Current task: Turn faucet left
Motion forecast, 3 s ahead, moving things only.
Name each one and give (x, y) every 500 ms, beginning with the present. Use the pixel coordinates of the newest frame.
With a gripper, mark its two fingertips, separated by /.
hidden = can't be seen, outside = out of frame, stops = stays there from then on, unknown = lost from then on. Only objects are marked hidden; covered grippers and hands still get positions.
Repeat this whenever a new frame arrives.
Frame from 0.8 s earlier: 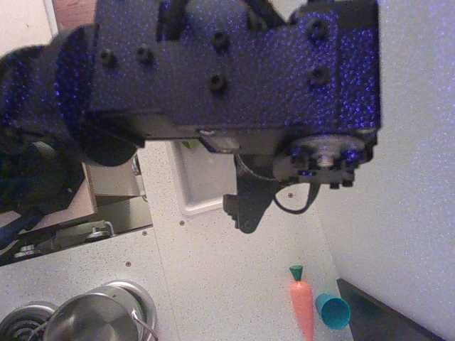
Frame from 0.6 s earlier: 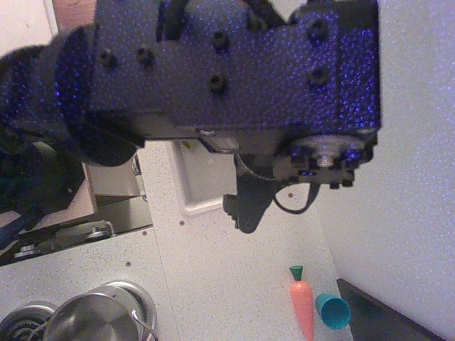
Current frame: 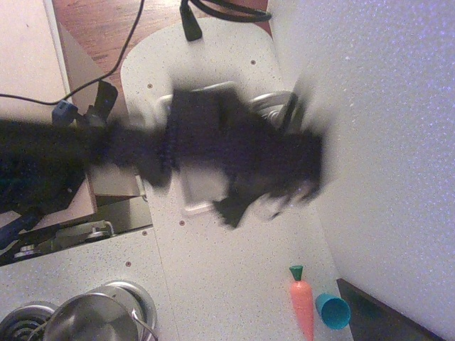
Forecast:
silver faucet: (269, 124) (270, 123) (270, 120) (270, 117) (271, 114) stops
black robot gripper: (219, 212)/(223, 166) (212, 216)/(217, 174) (218, 190)/(219, 159) (224, 164)/(222, 143) (230, 137)/(225, 128) (243, 83)/(235, 76) (247, 91)/(234, 86)

